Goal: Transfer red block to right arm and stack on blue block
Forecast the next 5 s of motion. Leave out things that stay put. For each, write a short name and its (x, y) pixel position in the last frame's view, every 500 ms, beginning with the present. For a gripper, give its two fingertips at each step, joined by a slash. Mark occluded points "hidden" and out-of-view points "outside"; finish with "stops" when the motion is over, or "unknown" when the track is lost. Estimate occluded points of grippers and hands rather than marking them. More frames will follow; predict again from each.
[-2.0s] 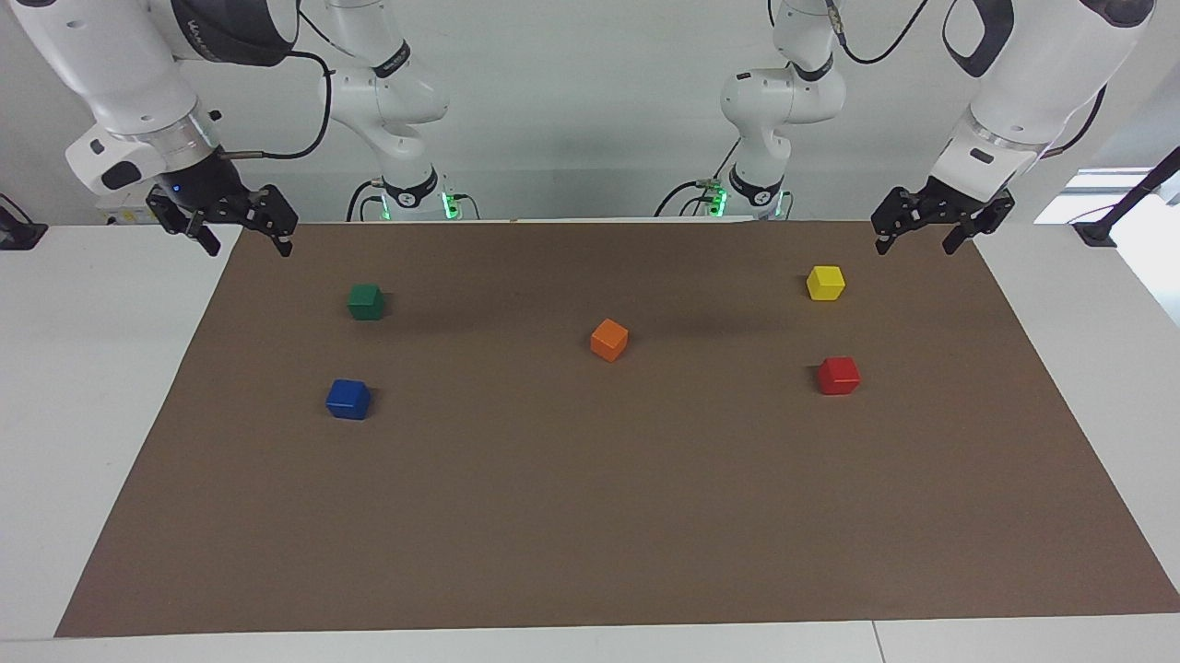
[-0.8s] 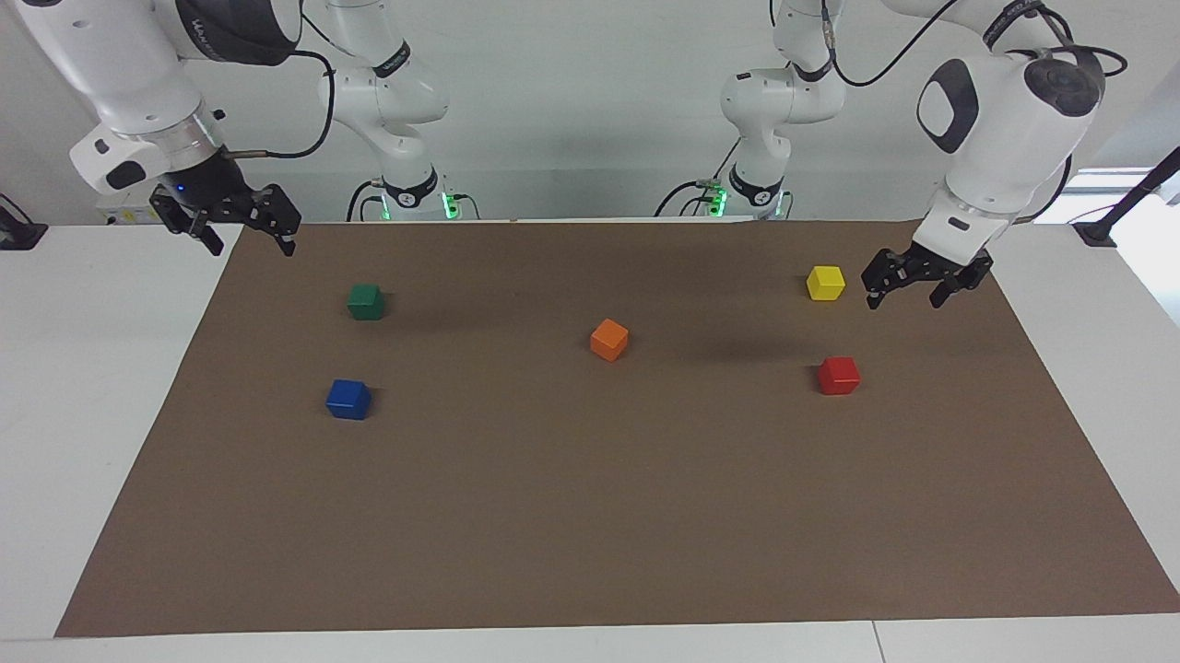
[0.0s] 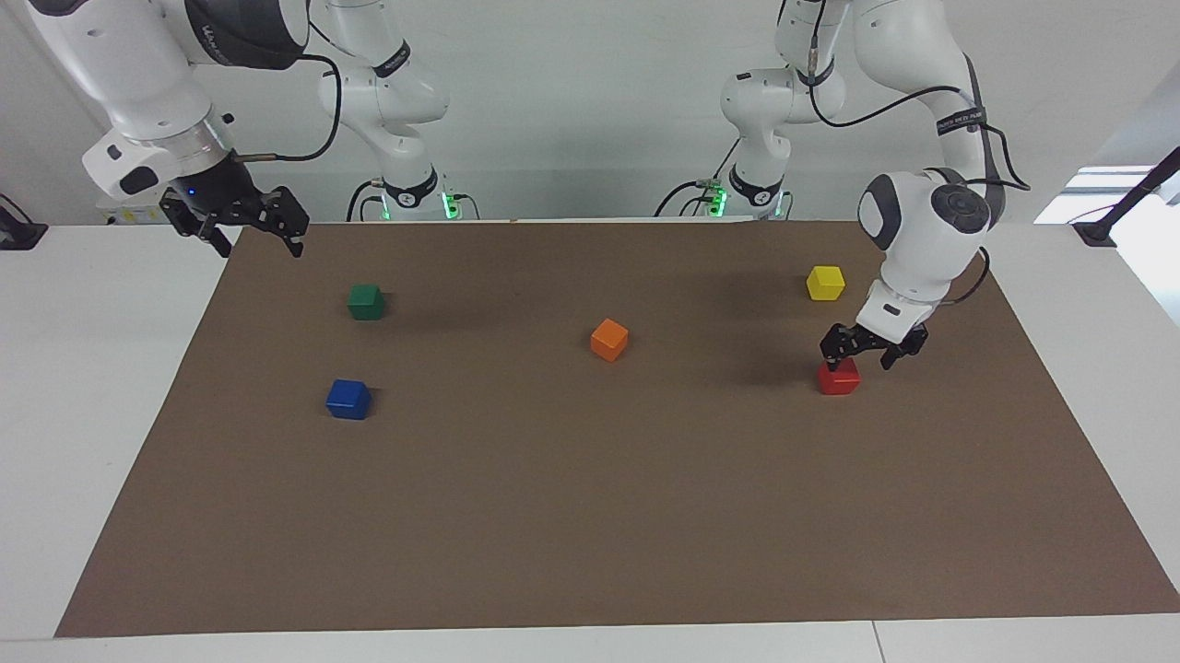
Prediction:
red block: (839, 376) (839, 376) (839, 375) (845, 369) (811, 333) (729, 300) (648, 267) (593, 257) (577, 260) (547, 263) (546, 271)
robot's left gripper: (833, 369)/(883, 367) (822, 377)/(871, 374) (814, 385)/(860, 381) (829, 380)/(855, 376) (804, 349)/(820, 336) (737, 291)/(741, 273) (636, 276)/(634, 254) (584, 278)/(577, 254) (541, 280)/(533, 255) (538, 285)/(530, 260) (545, 292)/(537, 267)
robot's right gripper: (229, 251)/(296, 251) (239, 250)/(304, 249) (298, 265)/(355, 248) (386, 292)/(417, 256) (443, 287)/(446, 243) (468, 275)/(445, 233) (498, 286)/(470, 248) (519, 283)/(491, 245) (541, 288)/(517, 252) (556, 291)/(534, 254) (558, 283)/(544, 261)

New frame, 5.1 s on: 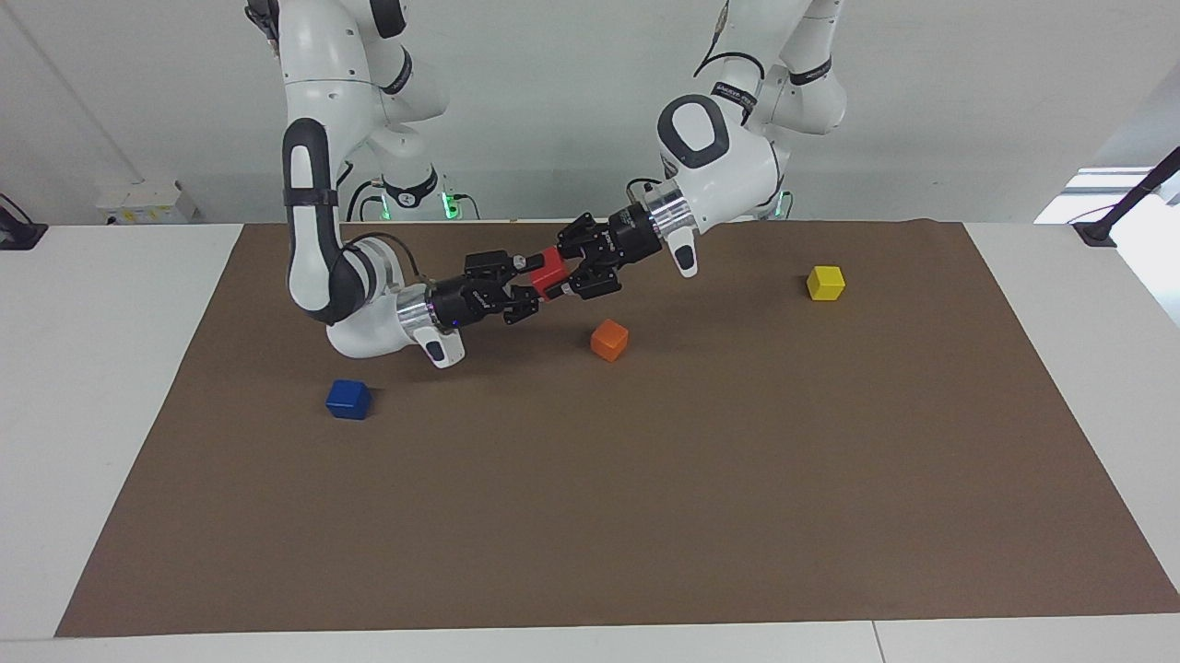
red block: (548, 273) (548, 273) (557, 283) (564, 293) (561, 300) (542, 315) (481, 332) (423, 352) (366, 365) (332, 373) (334, 378)
robot's left gripper: (545, 292)/(537, 267) (546, 292)/(537, 268) (551, 291)/(537, 248) (598, 308)/(582, 262) (681, 323)/(671, 283) (730, 328)/(751, 308) (782, 331)/(821, 321) (840, 299)/(888, 285) (846, 290)/(895, 277) (872, 283)/(927, 277) (851, 273)/(910, 272)
robot's right gripper: (558, 283)/(544, 261) (558, 283)/(544, 262) (569, 297)/(559, 276) (568, 303)/(559, 282) (570, 313)/(562, 292) (546, 313)/(548, 294) (470, 338)/(485, 329) (402, 353)/(428, 350) (349, 360)/(381, 359) (317, 371)/(348, 372) (318, 376)/(349, 378)

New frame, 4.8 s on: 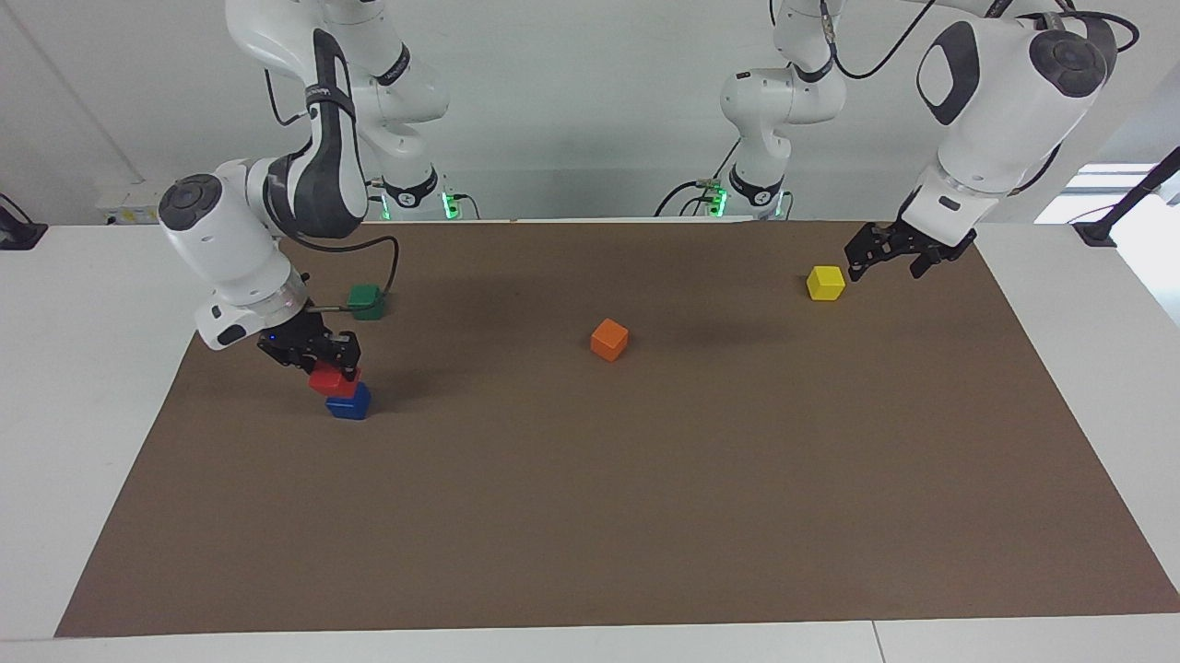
robot's left gripper: (854, 275)/(912, 272) (860, 272)/(919, 271) (855, 272)/(914, 272) (859, 272)/(918, 271) (864, 272)/(922, 269) (875, 268)/(933, 262) stops
robot's right gripper: (318, 375)/(349, 377) (320, 376)/(348, 380) (313, 380)/(342, 383) (319, 381)/(350, 384) (320, 386)/(350, 389) (320, 386)/(350, 389) (312, 381)/(362, 387) (312, 371)/(365, 375) (297, 321)/(355, 323) (273, 232)/(335, 234) (252, 240)/(316, 241)

